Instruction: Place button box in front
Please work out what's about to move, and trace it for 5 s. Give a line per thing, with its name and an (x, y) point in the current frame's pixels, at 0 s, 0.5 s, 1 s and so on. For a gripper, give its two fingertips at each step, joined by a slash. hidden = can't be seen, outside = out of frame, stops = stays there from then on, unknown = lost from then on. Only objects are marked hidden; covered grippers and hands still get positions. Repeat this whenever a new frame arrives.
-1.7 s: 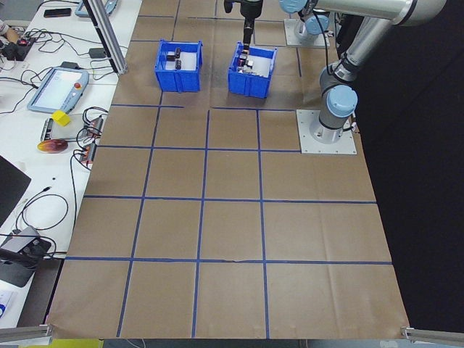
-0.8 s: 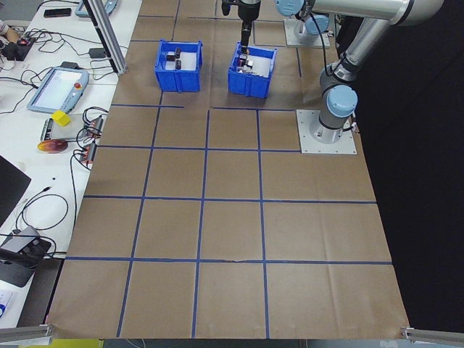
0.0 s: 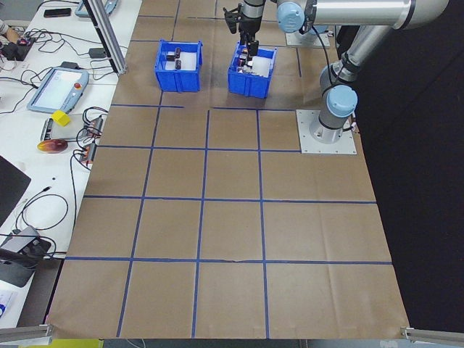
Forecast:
blue bin with push buttons: (252, 70) (252, 70) (252, 70) (252, 70) (252, 70) (252, 70) (252, 70) (253, 71) (251, 73) (232, 73) (200, 65)
blue bin with dark cylinders: (178, 66) (178, 66) (178, 66) (178, 66) (178, 66) (179, 66) (180, 66) (175, 54) (171, 38) (181, 16) (195, 7)
left gripper: outside outside outside (191, 32)/(210, 33) (191, 50)/(210, 52) (193, 56)/(207, 56) (195, 61)/(203, 61) (192, 50)/(197, 50) (189, 34)/(192, 34) (200, 8)/(203, 9) outside
right gripper: (252, 59)/(244, 50) (263, 60)/(251, 53) (274, 61)/(257, 57) (283, 63)/(263, 60) (281, 66)/(261, 63) (280, 68)/(262, 66) (279, 70)/(264, 68) (277, 68)/(268, 67) (274, 66)/(270, 65) (256, 66)/(252, 65) (224, 57)/(221, 57)

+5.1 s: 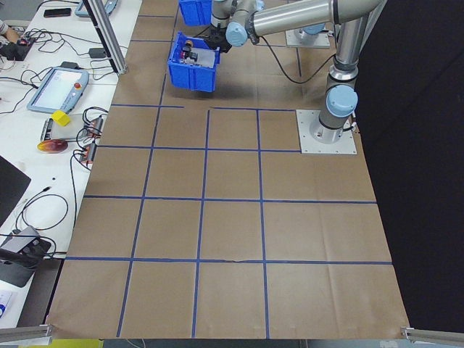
blue bin with push buttons: (194, 63) (179, 65) stops
blue bin with dark cylinders: (197, 6) (204, 3) (205, 4) (206, 5) (211, 9) (216, 13) (221, 17) (227, 29) (232, 40) (234, 46) (236, 52)
left gripper: outside outside outside outside outside outside (237, 8)/(240, 8) (243, 21)/(247, 21) (250, 34)/(253, 34) (250, 38)/(257, 38) (249, 40)/(260, 40)
right gripper: (218, 56)/(215, 55) (202, 56)/(198, 56) (202, 55)/(194, 53) (206, 52)/(195, 49) (221, 44)/(214, 40) (236, 36)/(233, 32) (250, 29)/(251, 24) (246, 36)/(247, 30) (242, 43)/(244, 36) stops

